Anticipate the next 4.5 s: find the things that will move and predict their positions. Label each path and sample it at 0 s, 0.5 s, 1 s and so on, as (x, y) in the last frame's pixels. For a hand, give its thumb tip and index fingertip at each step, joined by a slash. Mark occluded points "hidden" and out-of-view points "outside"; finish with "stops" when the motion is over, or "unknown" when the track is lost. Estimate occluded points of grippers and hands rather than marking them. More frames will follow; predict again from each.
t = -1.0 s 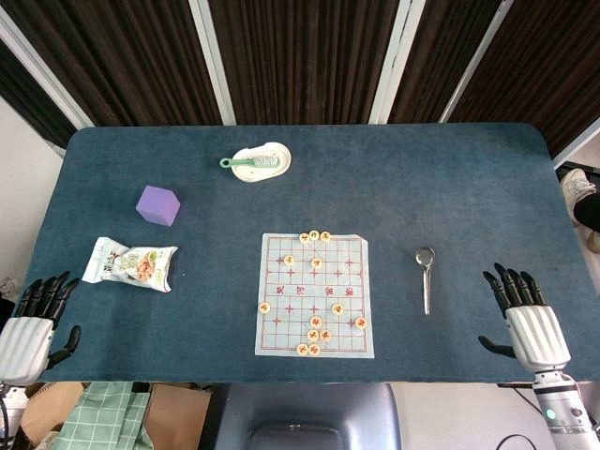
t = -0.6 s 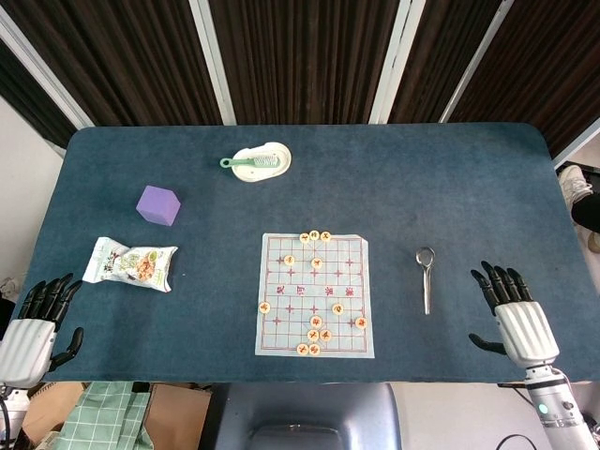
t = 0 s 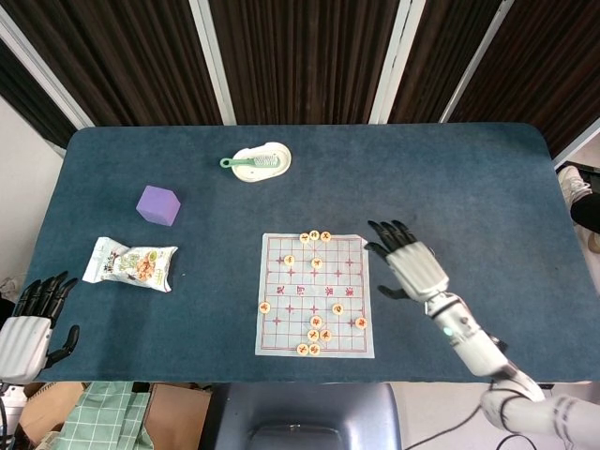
round wooden Chinese chess piece: (289, 260) (289, 260) (289, 260) (289, 260) (290, 260) (294, 261) (304, 280) stops
right robot hand: (379, 288)/(366, 247) (314, 269)/(306, 247) (296, 270)/(289, 249) (290, 267)/(285, 252) (291, 266)/(287, 254) (295, 268)/(291, 255) (306, 288)/(299, 275) (307, 289)/(299, 274) (327, 294)/(312, 262) (352, 298)/(332, 251)

